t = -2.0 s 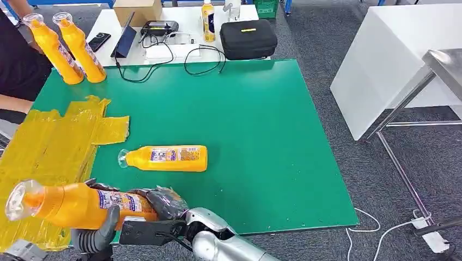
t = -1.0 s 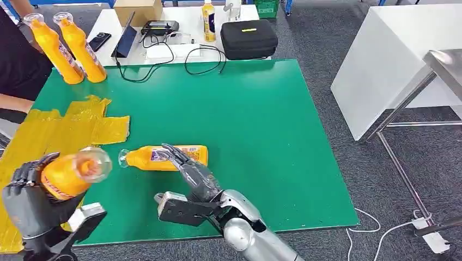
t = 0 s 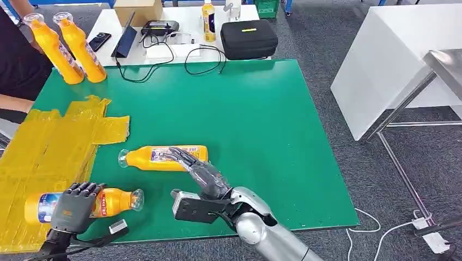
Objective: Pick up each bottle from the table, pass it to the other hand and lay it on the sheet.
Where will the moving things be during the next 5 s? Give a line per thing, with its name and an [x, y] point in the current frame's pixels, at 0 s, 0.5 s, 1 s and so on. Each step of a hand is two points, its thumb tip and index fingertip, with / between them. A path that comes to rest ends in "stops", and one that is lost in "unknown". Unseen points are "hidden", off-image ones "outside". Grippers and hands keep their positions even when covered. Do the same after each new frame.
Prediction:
orange juice bottle: [82, 205] [60, 205] [64, 199] [67, 195] [70, 198] [64, 196] [40, 183] [20, 87] [34, 53] [41, 52] [40, 84]
left robot hand: [94, 216]/[103, 185] [75, 215]/[84, 186] [80, 214]/[82, 179] [69, 212]/[62, 175] [20, 201]/[6, 168] [6, 165]/[9, 112] [0, 142]/[15, 87] [0, 128]/[23, 79] [0, 123]/[27, 79] [0, 126]/[24, 80] [0, 127]/[24, 82]
right robot hand: [172, 193]/[163, 154] [172, 195]/[163, 156] [173, 196]/[164, 158] [174, 193]/[168, 154] [178, 173]/[181, 130] [182, 142]/[188, 104] [175, 146]/[183, 113] [167, 160]/[171, 130] [172, 163]/[175, 130] [177, 164]/[180, 129] [179, 166]/[183, 132]
human hand: [39, 106]/[45, 112] [39, 106]/[43, 112] [32, 107]/[34, 112] [25, 118]/[23, 124] [27, 152]/[21, 165] [27, 173]/[29, 186] [17, 167]/[16, 182] [13, 81]/[9, 94] [40, 73]/[45, 81] [46, 71]/[51, 79] [34, 90]/[36, 102]

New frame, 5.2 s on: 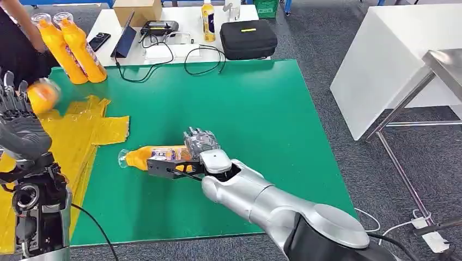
orange juice bottle: [40, 97] [100, 149] [14, 79] [34, 60] [42, 52] stops
orange juice bottle: [165, 158] [186, 158] [195, 158] [195, 158] [196, 161] [197, 161] [199, 152] [193, 149] [190, 139] [180, 134] [164, 136]
left robot hand: [0, 127]/[24, 82] [0, 124]/[26, 83] [0, 121]/[30, 81] [0, 121]/[31, 83] [4, 119]/[37, 83] [19, 120]/[53, 88] [45, 127]/[81, 106] [78, 168]/[105, 150] [108, 183]/[121, 161] [122, 184]/[128, 159] [125, 183]/[130, 157]
right robot hand: [180, 167]/[184, 133] [185, 169]/[188, 134] [190, 170]/[193, 136] [199, 171]/[201, 141] [208, 175]/[211, 148] [214, 176]/[218, 151] [215, 169]/[221, 147] [211, 170]/[217, 142] [211, 163]/[216, 131] [203, 161]/[208, 127] [188, 164]/[193, 128]
human hand: [29, 97]/[30, 112] [74, 128]/[73, 143] [38, 92]/[46, 100] [46, 79]/[54, 88] [39, 78]/[46, 86] [31, 86]/[37, 93] [37, 96]/[43, 103] [40, 98]/[47, 104] [40, 99]/[46, 105] [39, 102]/[45, 108] [39, 104]/[44, 111]

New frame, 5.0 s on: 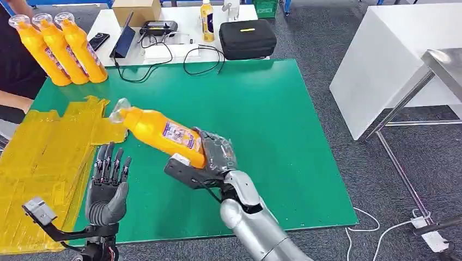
orange juice bottle: [164, 136] [103, 177] [78, 200] [73, 211] [73, 204] [70, 179] [63, 163] [63, 172] [63, 180] stops
left robot hand: [125, 183]/[130, 157] [113, 192]/[117, 163] [100, 203]/[106, 168] [92, 210]/[103, 186] [96, 203]/[103, 182] [102, 180]/[91, 156] [97, 166]/[73, 139] [88, 179]/[82, 150] [81, 187]/[87, 156] [80, 179]/[72, 145] [79, 171]/[57, 134]
right robot hand: [188, 164]/[193, 128] [145, 203]/[142, 158] [130, 224]/[120, 177] [126, 232]/[114, 188] [128, 228]/[115, 180] [141, 205]/[140, 147] [164, 180]/[174, 118] [181, 173]/[184, 115] [195, 168]/[191, 112] [194, 169]/[190, 115] [193, 171]/[188, 119]
human hand: [39, 104]/[44, 111] [39, 104]/[44, 111] [39, 104]/[44, 111] [39, 104]/[44, 111] [39, 104]/[44, 111] [39, 104]/[44, 111] [39, 104]/[44, 111] [39, 104]/[44, 111] [38, 104]/[42, 112] [31, 108]/[32, 114] [24, 111]/[22, 117]

